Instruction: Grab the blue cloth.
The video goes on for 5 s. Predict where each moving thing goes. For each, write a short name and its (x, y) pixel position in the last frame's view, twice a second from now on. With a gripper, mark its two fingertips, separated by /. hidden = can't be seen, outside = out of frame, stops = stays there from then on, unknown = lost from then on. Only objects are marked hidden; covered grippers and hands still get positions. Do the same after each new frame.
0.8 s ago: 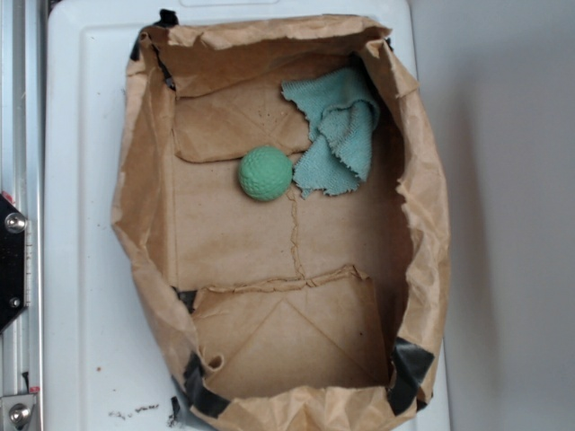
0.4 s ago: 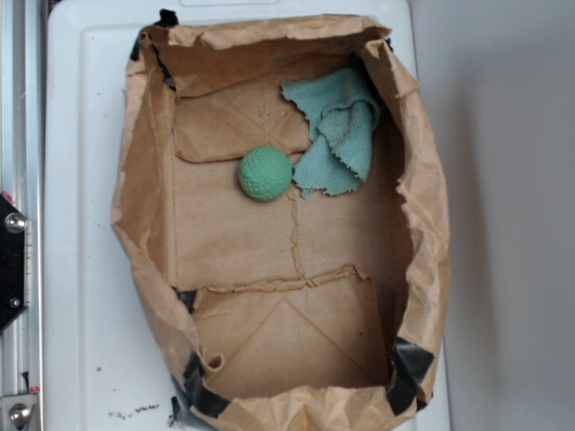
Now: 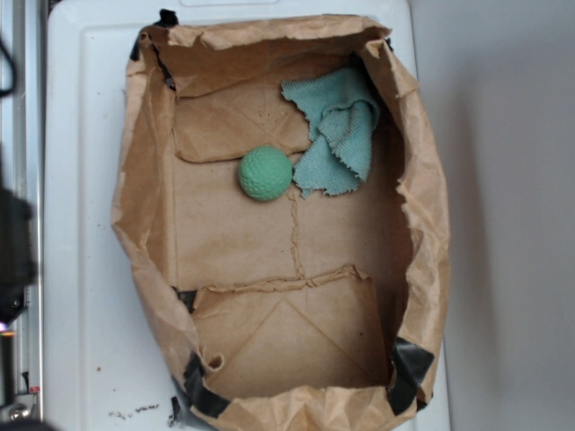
light blue cloth: (334, 131) (334, 131) hidden hidden hidden hidden hidden (335, 131) (338, 130) (338, 130) (319, 150)
black robot gripper: outside (148, 323)/(148, 146) (212, 297)/(212, 133) (276, 271)/(276, 120) (316, 251)/(316, 110) (318, 239)/(318, 106) (331, 228)/(329, 102) (355, 216)/(348, 100) (370, 196)/(359, 106) (373, 163)/(367, 129) (344, 170)/(342, 151)

